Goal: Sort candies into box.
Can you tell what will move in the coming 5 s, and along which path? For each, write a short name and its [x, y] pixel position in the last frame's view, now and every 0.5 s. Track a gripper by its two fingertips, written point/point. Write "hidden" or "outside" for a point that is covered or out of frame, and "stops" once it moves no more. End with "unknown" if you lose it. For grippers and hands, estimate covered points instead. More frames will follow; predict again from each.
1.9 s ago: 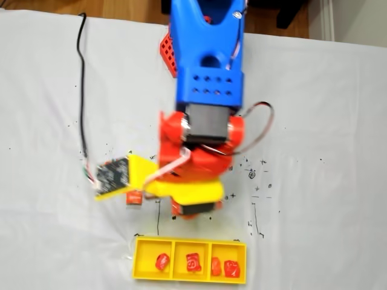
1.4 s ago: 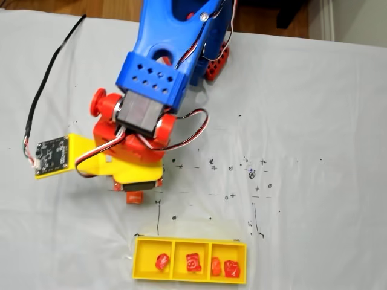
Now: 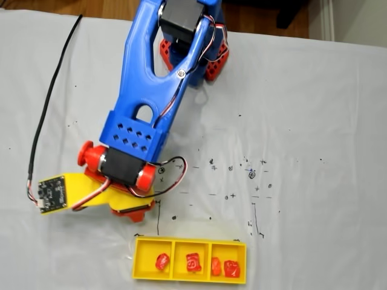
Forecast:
gripper: [149, 211]/[115, 221] [149, 218]/[116, 227] [148, 210]/[117, 221] [148, 213]/[116, 224] [145, 214]/[135, 216] [147, 223]/[136, 226] [181, 242]/[169, 243] [208, 262]/[196, 263] [209, 278]/[197, 279] [209, 278]/[198, 279] [212, 274]/[201, 275]

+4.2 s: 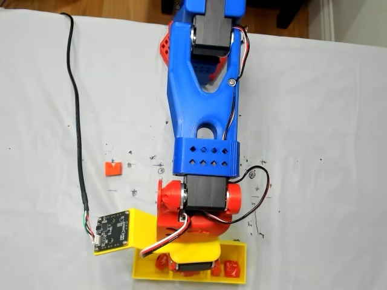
gripper: [209, 278]/[197, 279] [211, 274]/[200, 275] [212, 274]/[201, 275] [212, 274]/[193, 276] [212, 274]/[173, 278] [200, 258]/[199, 258] [154, 212]/[154, 212] [115, 189]/[115, 189] [113, 181]/[73, 189] [114, 182]/[69, 193] [125, 184]/[85, 194]

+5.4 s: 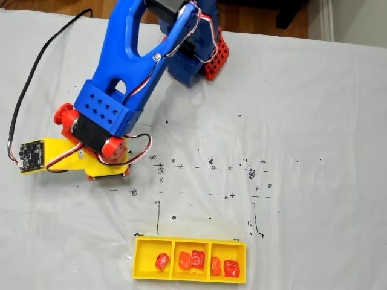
gripper: [124, 186]/[114, 189] [135, 202]/[125, 204] [154, 234]/[142, 235] [169, 266]/[157, 266] [171, 272]/[159, 272] [171, 274]/[155, 274] [171, 273]/[131, 274] [174, 247]/[174, 247] [208, 181]/[207, 181] [203, 157]/[203, 157] [201, 154]/[199, 154]

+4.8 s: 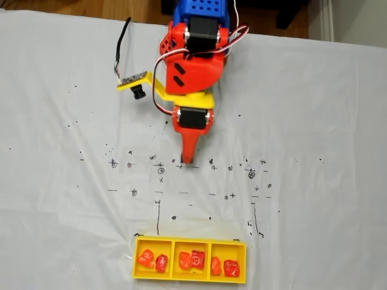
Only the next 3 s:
gripper: [202, 157]/[202, 157] [197, 155]/[195, 154] [192, 154]/[192, 154] stops

